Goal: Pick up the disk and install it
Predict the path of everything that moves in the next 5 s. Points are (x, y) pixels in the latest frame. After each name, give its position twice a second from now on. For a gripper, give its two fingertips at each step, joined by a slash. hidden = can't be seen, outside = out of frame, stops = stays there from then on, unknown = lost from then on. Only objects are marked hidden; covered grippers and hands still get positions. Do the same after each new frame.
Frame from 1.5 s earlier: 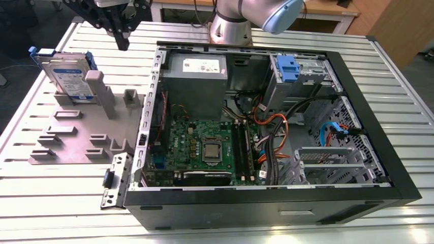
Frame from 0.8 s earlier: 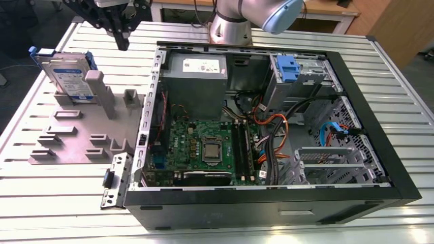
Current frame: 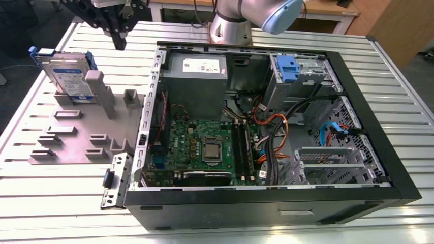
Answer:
black robot gripper: (117, 49)/(123, 49) (114, 49)/(119, 49) (110, 48)/(115, 48) (108, 48)/(113, 48) (107, 48)/(113, 48) (107, 48)/(113, 48) (104, 48)/(109, 48) (98, 47)/(103, 47) (92, 47)/(98, 47) (87, 46)/(93, 46) (84, 45)/(90, 45)

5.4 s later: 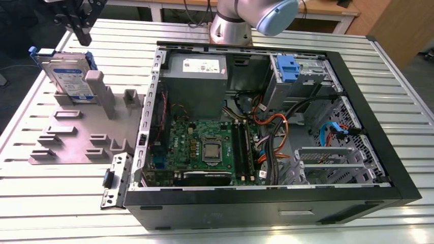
black robot gripper: (83, 45)/(88, 45) (76, 43)/(82, 43) (71, 42)/(77, 42) (69, 42)/(75, 42) (69, 42)/(75, 42) (67, 42)/(73, 42) (63, 42)/(68, 42) (52, 42)/(58, 42) (44, 42)/(49, 42) (37, 43)/(43, 43) (35, 43)/(40, 43)

